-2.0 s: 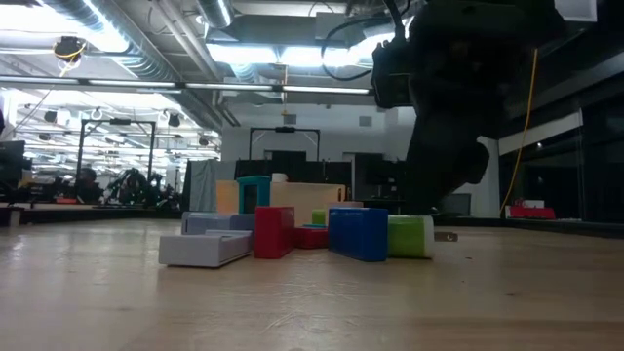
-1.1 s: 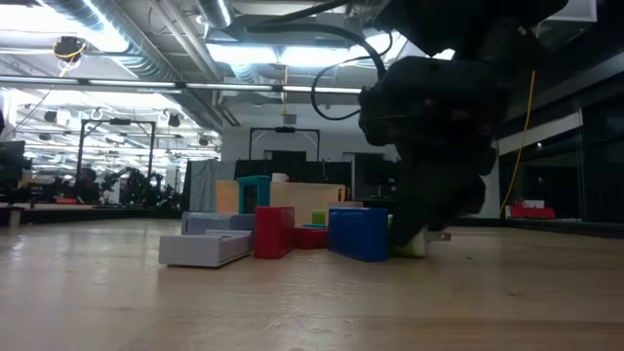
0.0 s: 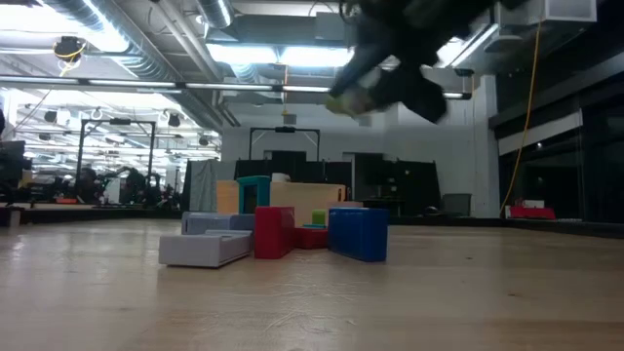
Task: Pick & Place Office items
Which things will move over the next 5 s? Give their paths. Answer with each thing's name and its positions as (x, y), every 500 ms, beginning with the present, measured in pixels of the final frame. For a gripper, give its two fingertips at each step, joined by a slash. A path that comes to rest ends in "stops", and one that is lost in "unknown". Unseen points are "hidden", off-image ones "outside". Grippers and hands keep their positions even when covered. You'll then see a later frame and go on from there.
pink charger: (345, 218) (345, 218) (345, 218) (345, 218) (345, 218) (345, 218) (345, 218) (346, 218) (337, 182) (317, 135) (301, 152)
lavender charger: (221, 232) (221, 232) (221, 232) (221, 232) (221, 232) (221, 232) (221, 232) (221, 232) (215, 232) (206, 233) (206, 233)
robot's right gripper: (331, 97)/(343, 116) (298, 136)/(310, 145) (257, 161)/(277, 177) (268, 146)/(288, 162) (321, 145)/(341, 157) (332, 191)/(354, 199) (333, 220)/(358, 227) (336, 230)/(349, 234) (339, 204)/(353, 215) (299, 107)/(311, 120) (290, 146)/(300, 155)

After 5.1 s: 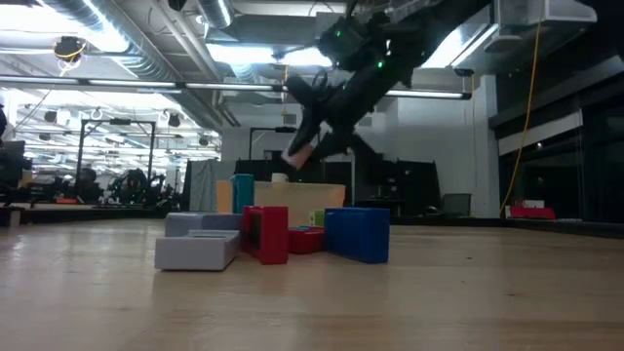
robot's right gripper: (288, 157)/(298, 166) (271, 151)/(291, 174) (256, 85)/(267, 114) (326, 168)/(337, 181) (314, 173)/(328, 182) (318, 197)/(330, 204) (307, 192)/(322, 199) (308, 192)/(323, 199) (315, 194)/(322, 204) (320, 199)/(324, 207) (323, 207)/(325, 213)

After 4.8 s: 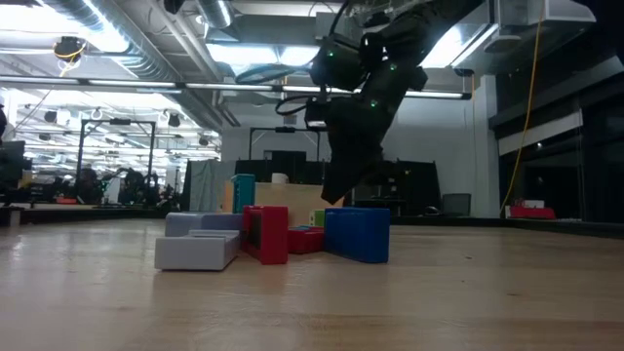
green plug charger: (321, 222) (320, 212) (309, 190) (298, 168) (295, 158) (292, 148) (291, 142) hidden hidden hidden hidden
robot's left gripper: (236, 1)/outside (245, 11)/outside (252, 11)/outside outside outside outside outside (190, 46)/(188, 23) (243, 92)/(253, 69) (222, 112)/(241, 90) (228, 107)/(246, 84)
robot's right gripper: (322, 201)/(324, 207) (324, 233)/(325, 238) (313, 230)/(316, 235) (273, 149)/(279, 162) (251, 103)/(260, 113) (281, 130)/(291, 137) (270, 129)/(289, 144) (235, 58)/(247, 88) outside outside outside

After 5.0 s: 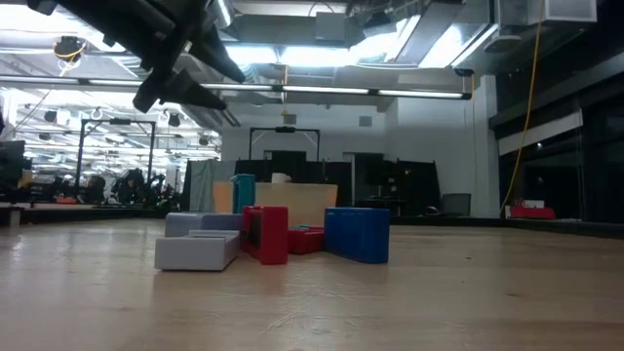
gray multiport charger: (206, 225) (206, 225) (206, 225) (206, 225) (206, 225) (206, 225) (244, 162) (261, 109) (266, 137) hidden hidden
lavender charger: (206, 233) (206, 233) (206, 233) (206, 233) (203, 233) (203, 233) (218, 234) stops
teal rectangular frame: (243, 209) (243, 209) (243, 209) (246, 209) (253, 210) stops
robot's left gripper: (227, 107)/(246, 84) (226, 110)/(244, 88) (197, 178)/(217, 162) (209, 220)/(233, 209) (203, 243)/(227, 243) (192, 250)/(212, 252) (243, 179)/(267, 164) (258, 115)/(276, 101) (272, 174)/(289, 160) (284, 171)/(304, 148) (209, 164)/(195, 137)

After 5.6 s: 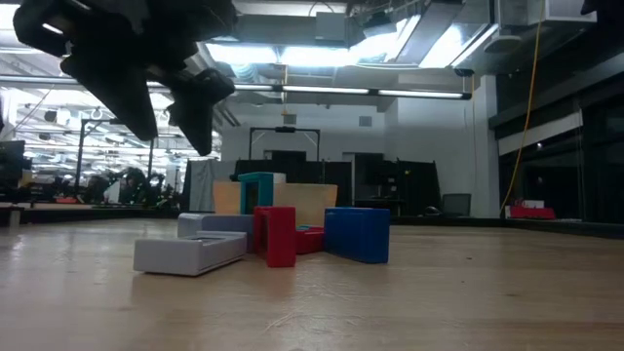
lavender charger: (218, 234) (220, 234) (222, 234) (223, 234) (225, 234) (210, 211) (227, 153) (287, 116) hidden hidden hidden
robot's left gripper: (204, 152)/(154, 139) (222, 188)/(173, 178) (223, 204)/(174, 203) (236, 209)/(182, 210) (233, 234)/(184, 236) (203, 234)/(165, 229) (214, 148)/(197, 130) (265, 148)/(277, 143) (250, 190)/(262, 187) (268, 185)/(289, 172) (350, 46)/(348, 13)

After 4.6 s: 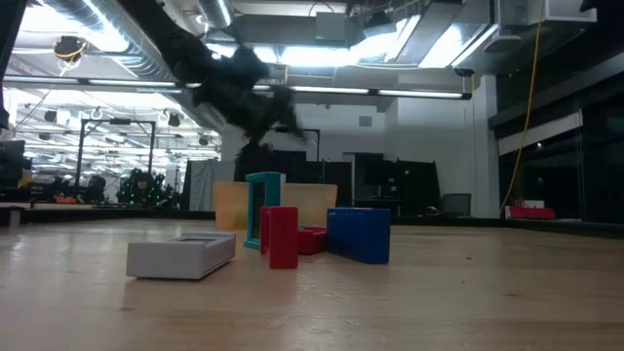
robot's left gripper: (291, 170)/(309, 147) (351, 24)/outside outside outside (225, 0)/outside (248, 81)/(227, 51) (267, 124)/(232, 103) (273, 169)/(240, 159) (274, 190)/(242, 183) (288, 177)/(269, 170) (276, 170)/(276, 169)
robot's right gripper: outside outside outside outside/(401, 7) outside/(370, 11) outside outside outside stops

